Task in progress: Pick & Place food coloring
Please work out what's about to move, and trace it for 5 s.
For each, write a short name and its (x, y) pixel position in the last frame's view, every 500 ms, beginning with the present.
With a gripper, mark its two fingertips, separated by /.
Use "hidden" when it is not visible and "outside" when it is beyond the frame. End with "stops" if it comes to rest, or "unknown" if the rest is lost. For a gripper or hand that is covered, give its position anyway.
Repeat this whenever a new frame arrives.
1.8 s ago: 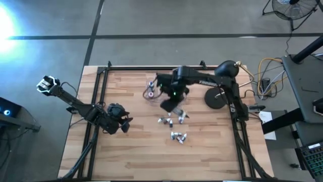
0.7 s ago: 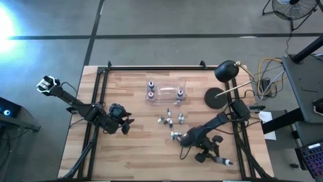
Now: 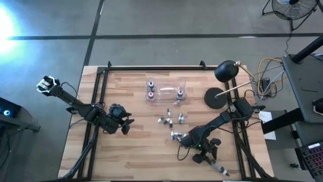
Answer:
large black food coloring bottle: (219, 168) (218, 167) (218, 167) (217, 167) (216, 168) (216, 168) hidden hidden hidden (220, 160) (219, 157)
robot's right gripper: (211, 164)/(215, 159) (208, 154)/(212, 149) (223, 175)/(220, 167) (218, 176)/(212, 170) (215, 167)/(212, 160) outside/(222, 177) (221, 176)/(225, 170) (222, 174)/(226, 169) (225, 173)/(227, 170) (224, 169)/(227, 166) (222, 164)/(225, 161)

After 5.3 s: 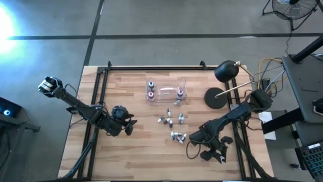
robot's right gripper: (222, 164)/(225, 161) (221, 164)/(225, 161) (221, 164)/(225, 161) (219, 165)/(225, 161) (215, 165)/(221, 160) (215, 163)/(221, 157) (213, 162)/(219, 157) (210, 152)/(216, 147) (216, 164)/(217, 155) stops

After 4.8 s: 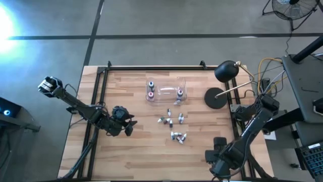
robot's right gripper: (217, 164)/(216, 154) (219, 163)/(218, 154) (218, 165)/(217, 155) (218, 164)/(217, 157) (218, 164)/(218, 158) (218, 162)/(218, 158) (205, 151)/(206, 148) (176, 110)/(178, 106) (170, 89)/(173, 87) (173, 85)/(175, 83) (175, 88)/(178, 86)

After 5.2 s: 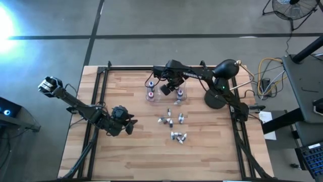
robot's right gripper: (175, 89)/(178, 86) (176, 87)/(180, 83) (174, 80)/(178, 75) (175, 121)/(175, 114) (188, 145)/(185, 139) (186, 144)/(183, 138) (186, 141)/(183, 135) (187, 139)/(186, 133) (189, 142)/(192, 136) (190, 140)/(193, 136) (182, 134)/(183, 133)

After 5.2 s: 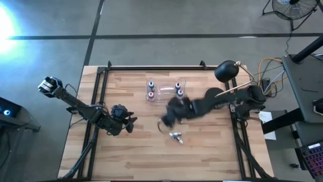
small green food coloring bottle: (161, 120) (161, 120) (161, 120) (161, 120) (161, 120) hidden hidden hidden hidden (168, 91) (168, 92)
robot's left gripper: (134, 114)/(137, 117) (135, 115)/(138, 119) (144, 118)/(146, 123) (156, 120)/(158, 125) (160, 117)/(162, 122) (160, 116)/(163, 119) (160, 117)/(162, 118) (168, 113)/(169, 114) (169, 83)/(171, 85) (161, 94)/(165, 99) (150, 106)/(153, 111)
robot's right gripper: (169, 111)/(170, 110) (165, 91)/(170, 88) (184, 127)/(187, 119) (197, 135)/(203, 130) (202, 129)/(209, 125) (206, 122)/(212, 118) (207, 118)/(214, 115) (207, 108)/(214, 107) (208, 105)/(214, 103) (197, 115)/(203, 111) (186, 122)/(192, 121)

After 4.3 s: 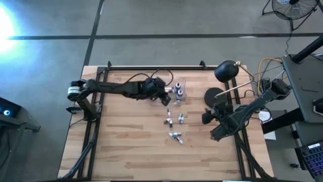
small food coloring bottle: (180, 117) (180, 117) (180, 117) hidden hidden hidden (163, 89) stops
small food coloring bottle: (182, 120) hidden hidden hidden hidden (173, 122) stops
robot's left gripper: (163, 88)/(167, 91) (150, 102)/(154, 107) (143, 108)/(146, 113) (136, 108)/(139, 112) (136, 105)/(139, 110) (139, 104)/(142, 109) (139, 105)/(142, 109) (140, 106)/(143, 110) (140, 107)/(143, 111) stops
robot's right gripper: (206, 108)/(212, 106) (189, 121)/(195, 120) (180, 123)/(186, 122) (178, 120)/(185, 120) (184, 120)/(186, 120) (167, 95)/(170, 94) (166, 94)/(173, 89) (181, 135)/(183, 125) (178, 146)/(182, 139) (177, 143)/(180, 138) (177, 136)/(178, 135)

